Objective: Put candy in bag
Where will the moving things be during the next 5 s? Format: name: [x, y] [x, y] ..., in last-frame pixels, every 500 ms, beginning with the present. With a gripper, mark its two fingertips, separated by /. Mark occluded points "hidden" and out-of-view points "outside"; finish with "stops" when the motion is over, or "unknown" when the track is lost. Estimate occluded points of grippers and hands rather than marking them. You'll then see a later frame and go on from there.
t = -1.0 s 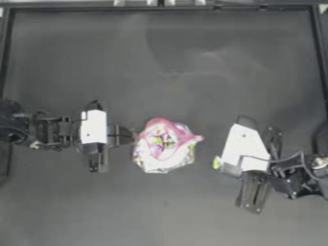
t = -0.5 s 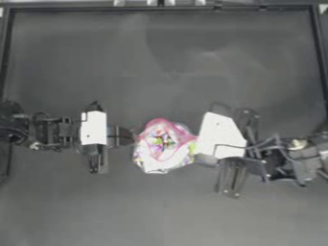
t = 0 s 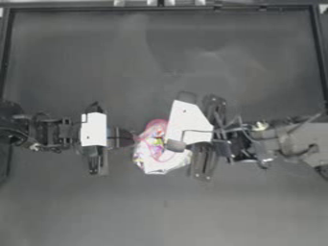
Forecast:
green wrapped candy: [162, 141] [157, 138] [158, 139] [157, 141] [160, 141] [158, 141] [158, 139] [156, 137] [154, 137] [151, 136] [151, 136]
left gripper: [138, 137]/[138, 140] [138, 138]/[138, 140] [139, 138]/[139, 140] [139, 138]/[139, 141] [139, 138]/[139, 141] [139, 137]/[139, 140] [139, 135]/[139, 137] [133, 133]/[133, 136] [128, 132]/[128, 135] [122, 132]/[122, 136] [122, 132]/[122, 136]
right gripper: [165, 139]/[163, 143] [158, 136]/[157, 141] [159, 137]/[157, 142] [158, 138]/[157, 143] [158, 134]/[155, 148] [163, 122]/[156, 148] [178, 114]/[172, 147] [184, 114]/[178, 148] [195, 114]/[193, 149] [202, 113]/[197, 149] [201, 116]/[196, 150]

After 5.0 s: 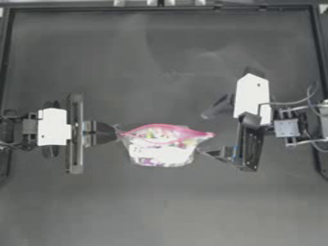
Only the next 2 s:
left gripper: [122, 132]/[122, 136] [131, 122]/[129, 149] [131, 121]/[130, 153] [118, 116]/[117, 149] [104, 114]/[104, 147]
right gripper: [201, 116]/[196, 150] [200, 117]/[196, 151] [203, 117]/[199, 151] [211, 115]/[210, 150] [219, 114]/[219, 150]

